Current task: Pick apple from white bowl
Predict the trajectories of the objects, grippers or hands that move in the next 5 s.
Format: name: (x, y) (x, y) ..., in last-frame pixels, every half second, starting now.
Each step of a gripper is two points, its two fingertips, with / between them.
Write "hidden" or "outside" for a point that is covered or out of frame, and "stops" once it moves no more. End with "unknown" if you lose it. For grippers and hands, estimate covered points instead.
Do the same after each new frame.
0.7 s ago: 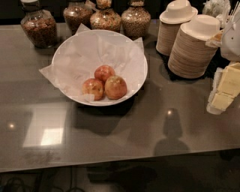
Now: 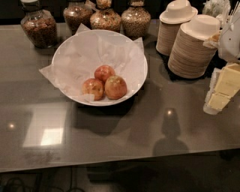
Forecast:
robot gripper with yellow fingers: (210, 111)/(205, 44) (200, 114)/(194, 48) (188, 110)/(184, 49) (173, 101)/(174, 47) (158, 88)/(160, 47) (144, 81)/(145, 49) (133, 84)/(132, 49) (124, 85)/(122, 51) (119, 87)/(116, 56) (116, 90)/(114, 62) (116, 95)/(115, 68)

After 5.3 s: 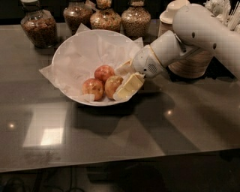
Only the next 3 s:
red-green apple: (116, 88) (115, 88) (115, 88) (115, 88) (113, 81) (110, 70) (106, 59)
red-yellow speckled apple: (93, 89) (92, 90) (92, 89) (92, 89) (94, 90) (96, 90) (98, 91)
robot gripper with yellow fingers: (116, 98)/(116, 72) (114, 96)/(114, 75) (113, 95)/(113, 78) (113, 95)/(113, 78) (112, 88)/(111, 69) (110, 77)/(107, 57) (108, 67)/(104, 45)

